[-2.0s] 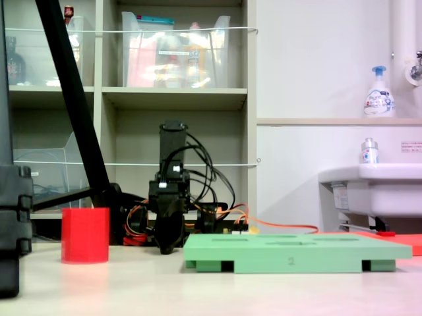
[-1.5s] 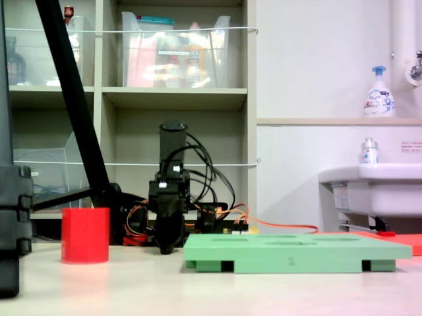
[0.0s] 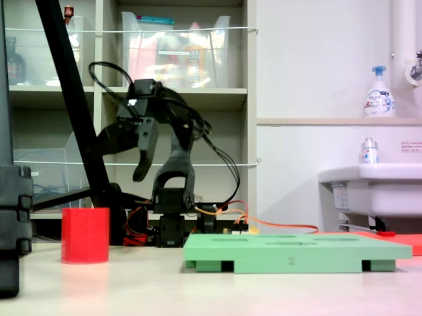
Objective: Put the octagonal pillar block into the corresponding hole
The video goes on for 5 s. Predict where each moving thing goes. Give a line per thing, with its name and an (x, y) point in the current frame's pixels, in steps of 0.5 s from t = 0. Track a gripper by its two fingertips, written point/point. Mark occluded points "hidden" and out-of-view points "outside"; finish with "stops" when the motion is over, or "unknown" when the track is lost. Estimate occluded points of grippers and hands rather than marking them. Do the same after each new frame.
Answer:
red octagonal pillar block: (85, 236) (85, 236) (85, 236) (85, 236) (85, 236) (85, 236) (85, 236) (85, 236) (79, 230) (74, 230) (77, 229)
black robot gripper: (84, 151)/(137, 180) (67, 160)/(124, 192) (53, 167)/(113, 202) (55, 171)/(116, 204) (50, 181)/(116, 214) (40, 195)/(116, 230) (30, 209)/(115, 246) (30, 210)/(116, 249) (55, 210)/(109, 228) (51, 211)/(104, 228) (56, 209)/(107, 226)

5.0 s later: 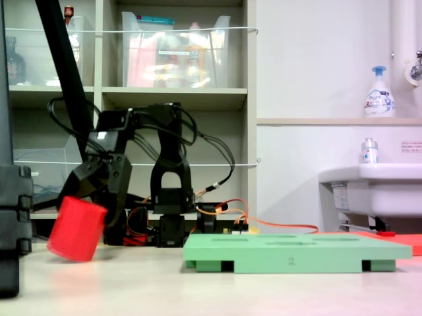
red octagonal pillar block: (77, 229) (152, 187) (197, 161) (258, 168) (292, 189) (313, 200) (327, 210) (338, 212) stops
black robot gripper: (56, 209)/(107, 226) (128, 171)/(179, 176) (173, 146)/(227, 147) (234, 152)/(284, 153) (271, 173)/(316, 172) (295, 185)/(335, 182) (310, 195)/(348, 191) (323, 197)/(356, 192) (326, 196)/(355, 191) (331, 193)/(351, 185) (333, 194)/(351, 185)

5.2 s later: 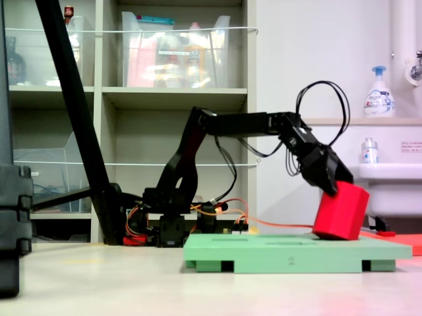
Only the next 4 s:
red octagonal pillar block: (341, 212) (338, 221) (338, 221) (336, 225) (336, 228) (336, 231) stops
black robot gripper: (333, 194)/(351, 186) (324, 207)/(345, 198) (324, 208)/(344, 198) (305, 223)/(329, 209) (260, 231)/(277, 221) (215, 238)/(226, 233) (169, 246)/(174, 246) (171, 253)/(175, 253) (171, 253)/(175, 253)

